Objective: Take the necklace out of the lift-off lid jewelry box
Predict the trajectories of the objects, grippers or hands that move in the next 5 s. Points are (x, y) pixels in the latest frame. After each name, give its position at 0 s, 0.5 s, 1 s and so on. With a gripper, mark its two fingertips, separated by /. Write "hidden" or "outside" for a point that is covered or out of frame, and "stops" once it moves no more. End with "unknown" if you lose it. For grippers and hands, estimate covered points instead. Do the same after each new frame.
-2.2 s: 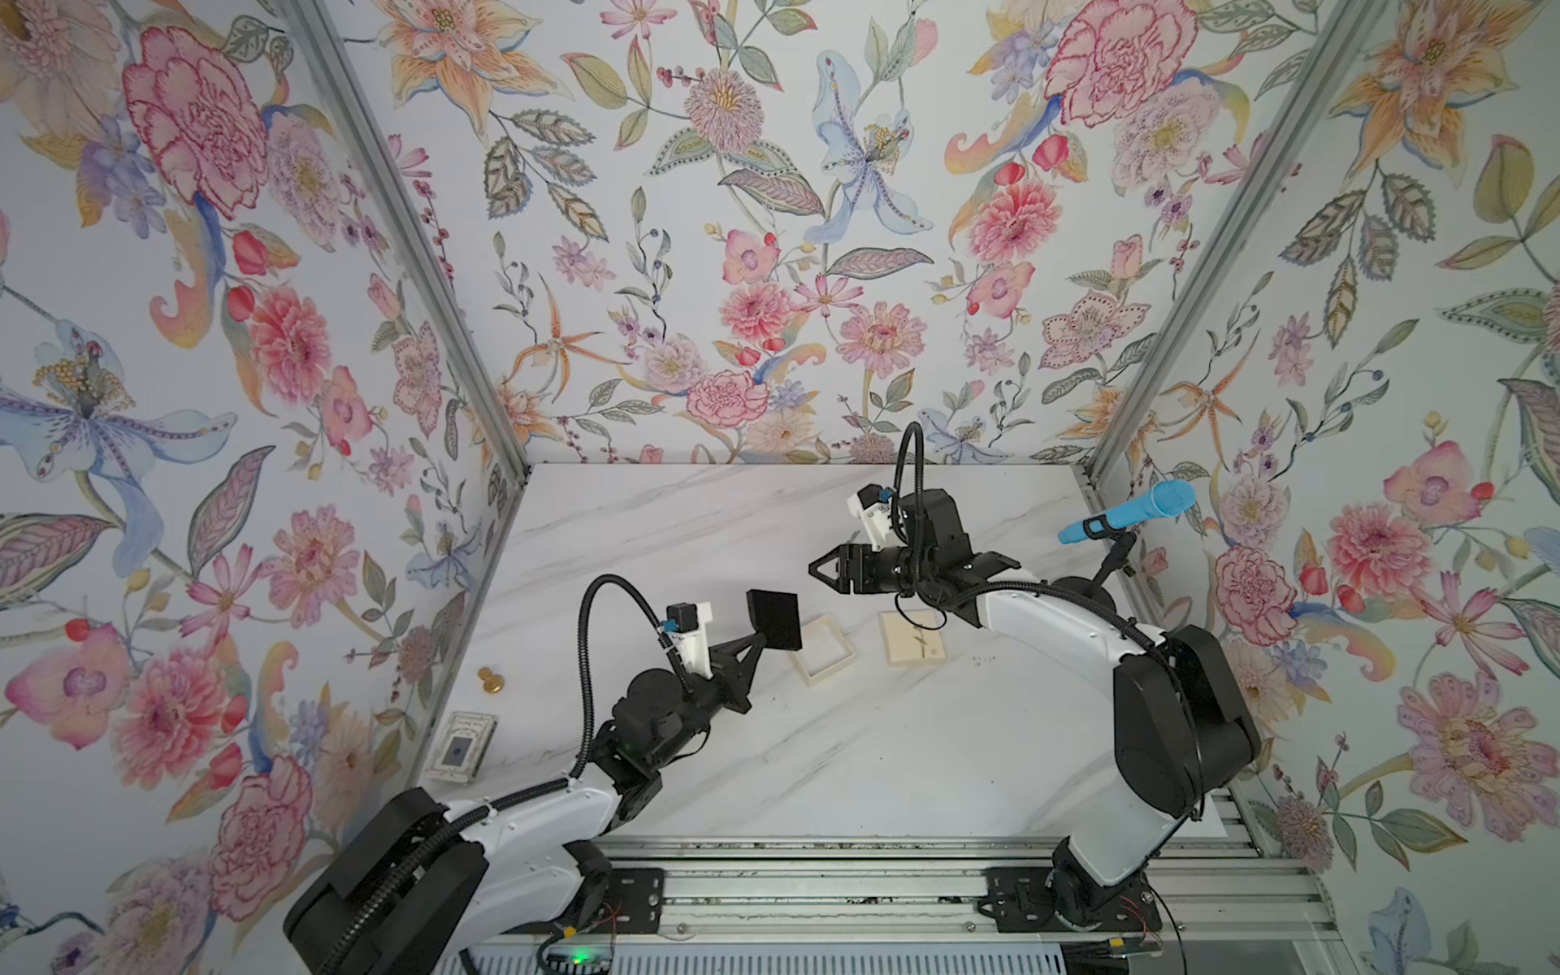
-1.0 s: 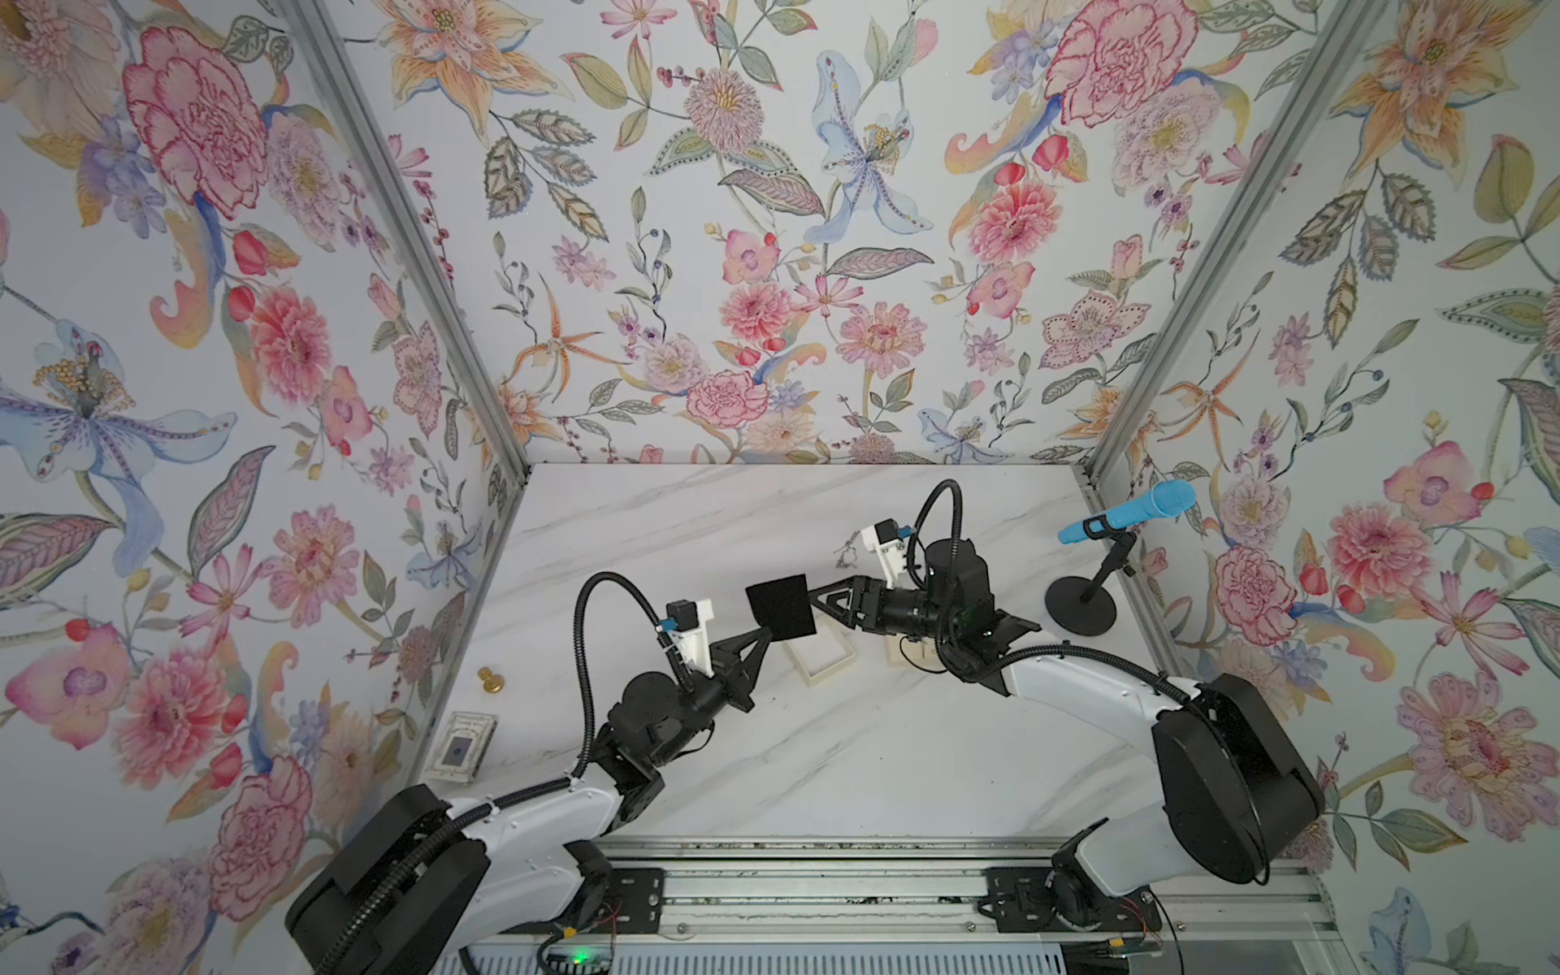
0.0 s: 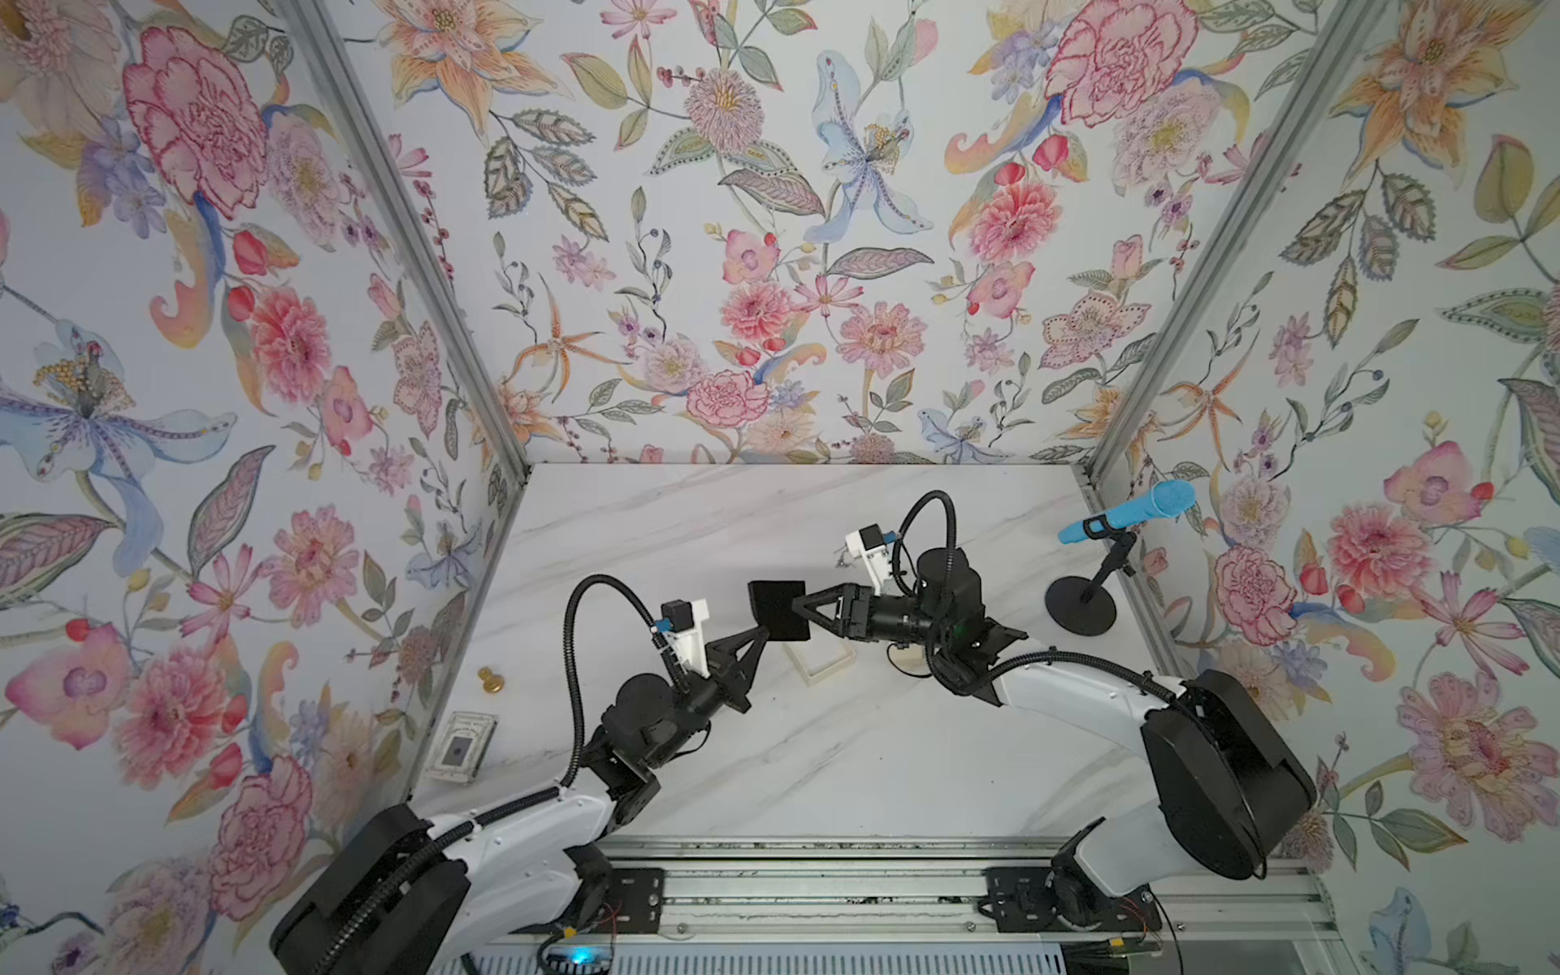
black square foam insert: (778, 609) (778, 608) (800, 617) (834, 631) (824, 639) stops
robot's left gripper: (767, 631)/(768, 632) (768, 631)/(769, 631) (739, 625)/(759, 627) (757, 617)/(776, 620) (774, 623)/(792, 626) (790, 630)/(806, 634) (798, 638)/(813, 642) stops
robot's right gripper: (793, 605)/(805, 609) (787, 610)/(788, 610) (829, 582)/(830, 582) (840, 630)/(841, 630) (830, 636)/(832, 636) (824, 631)/(825, 631) (823, 643)/(824, 643) (818, 646)/(821, 646) (809, 637)/(827, 637) (815, 627)/(823, 627) (819, 639)/(825, 639)

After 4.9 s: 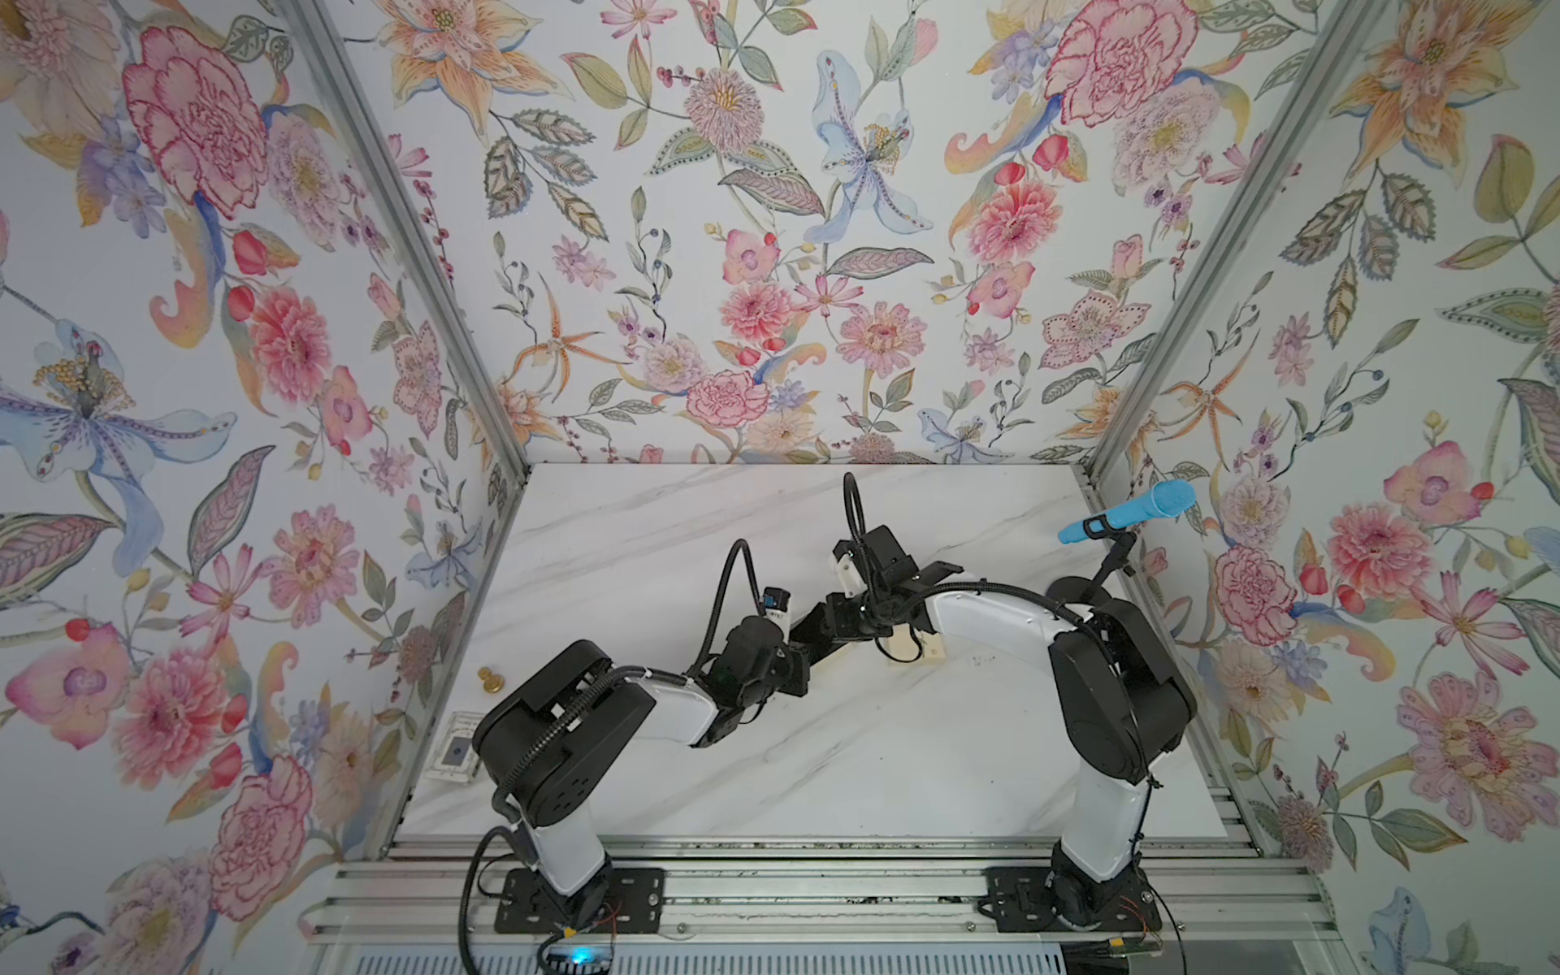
robot's left gripper: (807, 649)/(815, 651) (816, 639)/(821, 640) (815, 640)/(817, 640) (815, 639)/(817, 639) (815, 639)/(817, 639) (816, 639)/(818, 639) (817, 638)/(818, 638) (801, 636)/(802, 636) (778, 621)/(785, 622) (754, 626)/(773, 629) (751, 627)/(773, 630)
robot's right gripper: (821, 630)/(826, 629) (821, 651)/(828, 651) (816, 652)/(831, 651) (814, 642)/(838, 641) (826, 651)/(831, 651) (823, 654)/(827, 654) (819, 630)/(823, 629) (816, 633)/(820, 633) (820, 612)/(845, 610) (865, 629)/(923, 627) (884, 639)/(942, 637)

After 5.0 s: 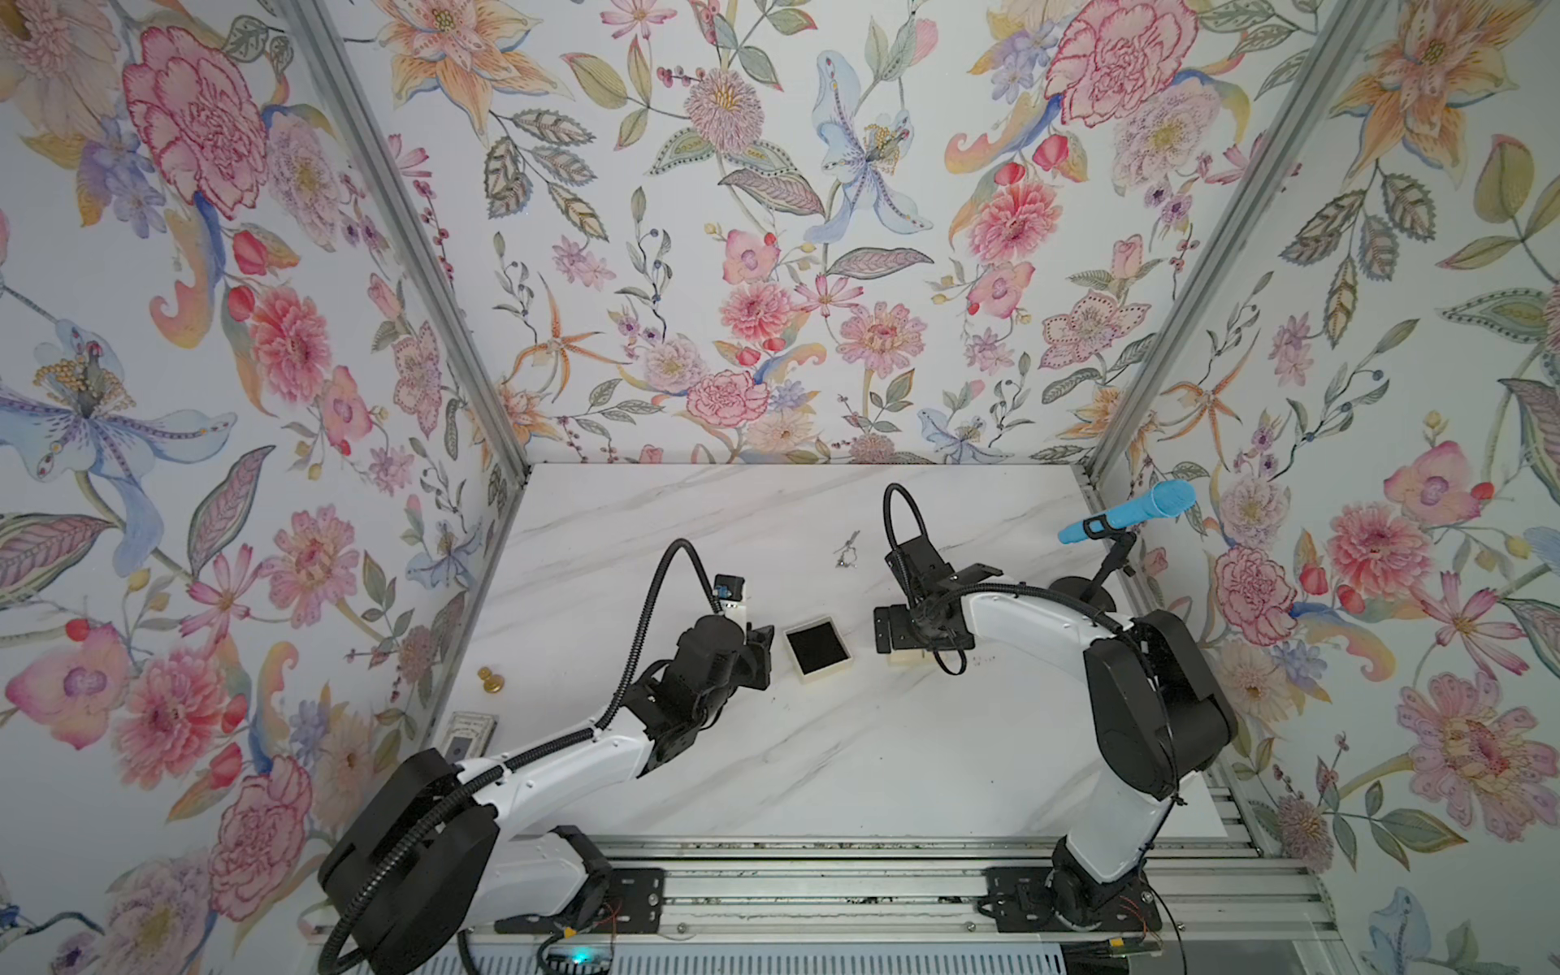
cream box lid with flower print: (914, 636) (914, 636) (914, 636) (890, 634) (839, 636) (823, 645) stops
robot's right gripper: (884, 639)/(942, 637) (883, 634)/(940, 633) (885, 635)/(933, 633) (864, 635)/(911, 629) (813, 628)/(859, 615) (796, 641)/(841, 626) (793, 643)/(837, 627) (787, 648)/(833, 630) stops

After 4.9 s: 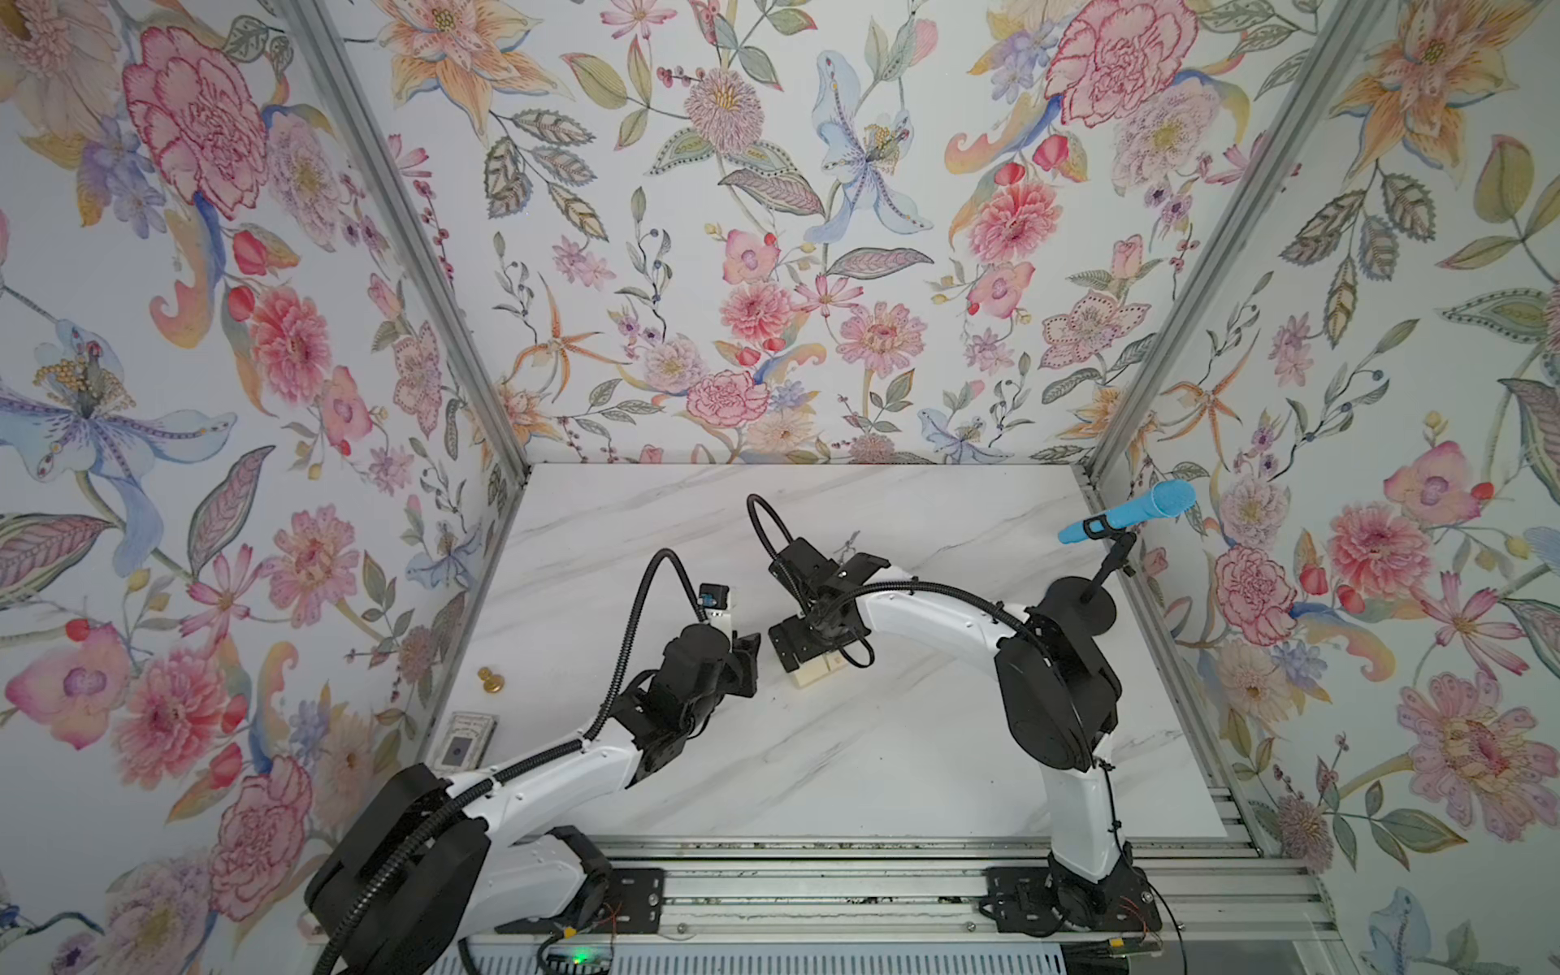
robot's left gripper: (737, 634)/(759, 637) (740, 637)/(762, 640) (754, 632)/(777, 637) (772, 630)/(793, 634) (774, 632)/(793, 636) (774, 636)/(792, 639) (773, 634)/(792, 638) (769, 615)/(794, 620) (774, 651)/(798, 656) (779, 663)/(801, 666) (770, 616)/(798, 622)
robot's right gripper: (784, 657)/(834, 634) (783, 651)/(836, 627) (807, 626)/(846, 612) (817, 618)/(839, 611) (812, 629)/(829, 624) (811, 631)/(825, 628) (808, 631)/(826, 626) (815, 641)/(839, 635) (823, 658)/(845, 653) (822, 660)/(835, 657) (838, 619)/(871, 614)

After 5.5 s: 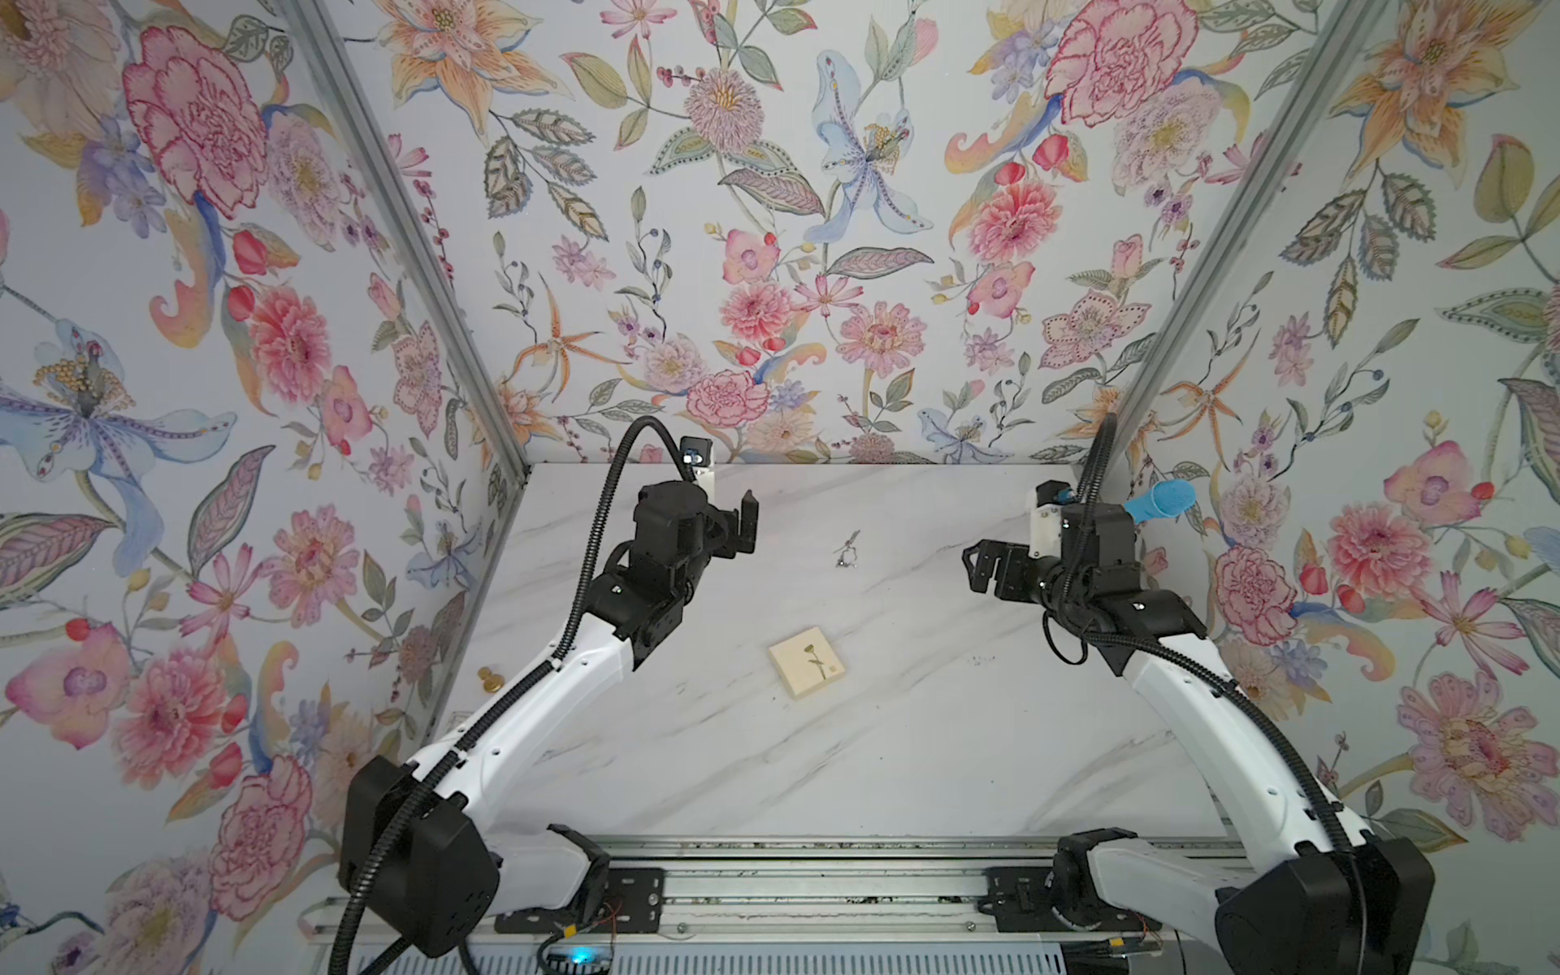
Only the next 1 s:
robot's left gripper: (678, 485)/(747, 494) (557, 547)/(624, 545) (541, 614)/(606, 605)
robot's right gripper: (965, 555)/(1025, 563) (1018, 592)/(1080, 607) (1005, 607)/(1065, 614)

